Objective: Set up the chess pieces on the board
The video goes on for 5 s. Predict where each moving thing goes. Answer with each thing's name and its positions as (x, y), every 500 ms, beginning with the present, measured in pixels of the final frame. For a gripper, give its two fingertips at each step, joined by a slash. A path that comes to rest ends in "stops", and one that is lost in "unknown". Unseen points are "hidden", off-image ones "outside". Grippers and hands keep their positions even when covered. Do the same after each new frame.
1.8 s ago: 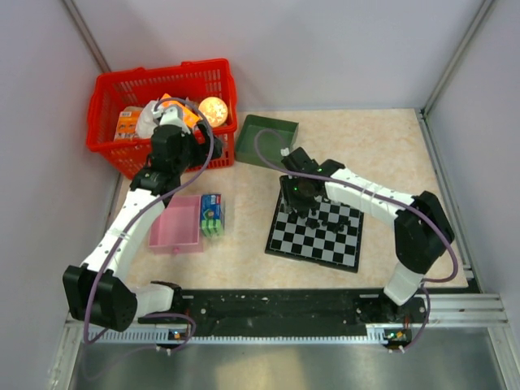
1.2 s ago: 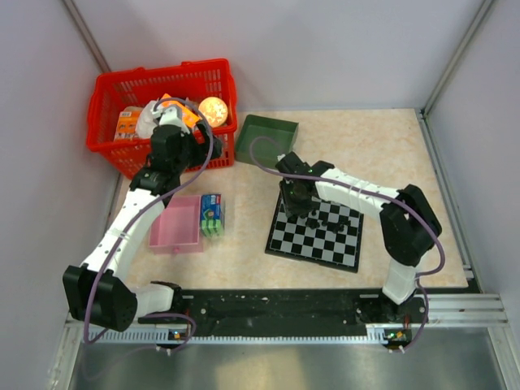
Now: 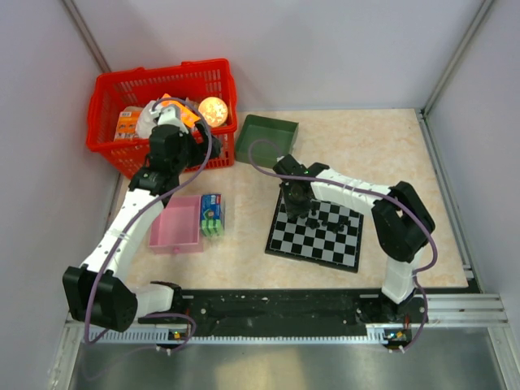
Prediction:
black chess rook: (292, 218) (292, 218) (291, 220) (277, 235) (275, 242) stops
robot's left gripper: (193, 152)/(218, 142) (193, 151)/(218, 142) (194, 151)/(219, 142) (191, 151)/(216, 141) (177, 154)/(202, 141) stops
robot's right gripper: (290, 216)/(294, 215) (291, 215)/(294, 215) (289, 217)/(291, 217) (277, 234)/(278, 234) (276, 241)/(277, 241) (275, 241)/(277, 241) (274, 241)/(276, 240) (275, 242)/(277, 241) (271, 243)/(281, 239) (284, 212)/(295, 210) (296, 210)/(305, 209)

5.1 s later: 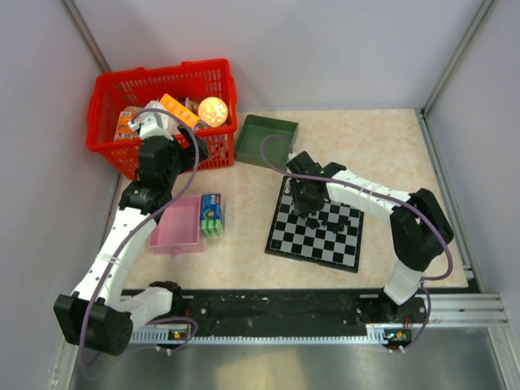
black chess knight: (303, 214) (303, 214) (303, 214) (303, 214) (303, 214) (302, 214) (300, 216) (295, 226) (295, 232) (289, 239) (287, 243)
robot's right gripper: (298, 213)/(307, 211) (300, 212)/(307, 211) (300, 212)/(306, 211) (301, 212)/(305, 211) (300, 214)/(306, 213) (303, 215)/(304, 214) (301, 214)/(302, 214) (294, 224)/(295, 224) (295, 227)/(296, 226) (290, 237)/(291, 237) (285, 243)/(287, 242)

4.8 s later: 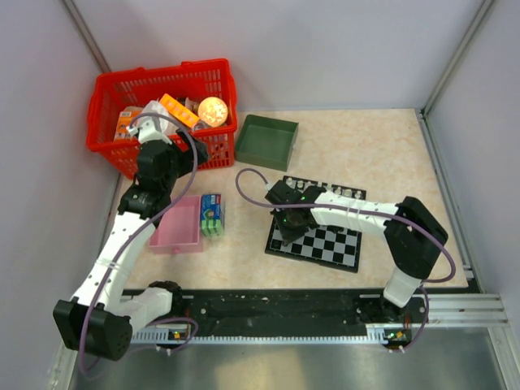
robot's right gripper: (285, 242)/(286, 241) (285, 243)/(287, 243) (287, 245)/(288, 244) (283, 246)/(290, 243) (283, 226)/(291, 224) (288, 235)/(290, 234) (286, 243)/(288, 242) (287, 235)/(289, 235) (285, 253)/(286, 253) (288, 251)/(289, 250) (288, 247)/(290, 247)

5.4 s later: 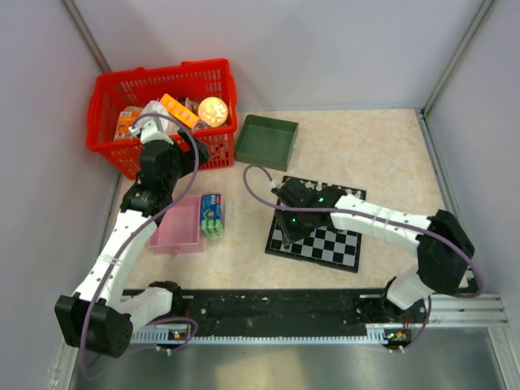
black chess pawn: hidden (293, 212) (293, 212) (293, 212) (293, 212) (293, 212) (290, 215) (284, 222) (278, 231) stops
robot's right gripper: (285, 242)/(289, 240) (288, 204)/(295, 203) (286, 207)/(293, 205) (289, 209)/(294, 207) (290, 209)/(294, 208) (291, 211)/(294, 210) (292, 211)/(293, 211) (279, 223)/(280, 223) (276, 231)/(277, 230) stops

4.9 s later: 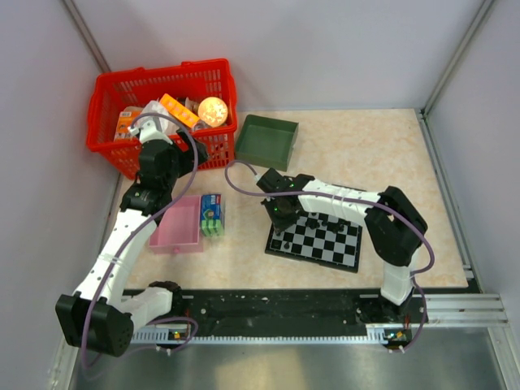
black chess pawn: (301, 212) hidden hidden hidden hidden hidden (301, 212) (301, 212) (292, 220) (289, 232) (288, 235)
robot's right gripper: (277, 231)/(278, 231) (277, 233)/(278, 233) (276, 234)/(278, 233) (274, 234)/(279, 232) (285, 212)/(292, 210) (295, 210)/(301, 209) (297, 213)/(301, 212) (298, 211)/(299, 211) (291, 219)/(292, 219) (288, 231)/(289, 231) (287, 232)/(288, 232)

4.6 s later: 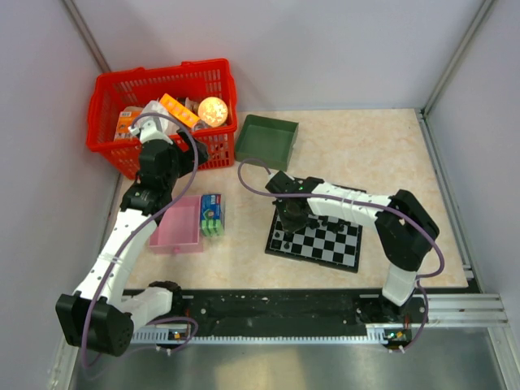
robot's right gripper: (288, 231)/(289, 231) (287, 233)/(288, 233) (286, 234)/(290, 232) (283, 223)/(292, 221) (316, 203)/(325, 203) (314, 205)/(323, 205) (311, 203)/(318, 203) (312, 205)/(317, 204) (314, 204)/(316, 204) (314, 192)/(315, 192) (298, 230)/(300, 230)

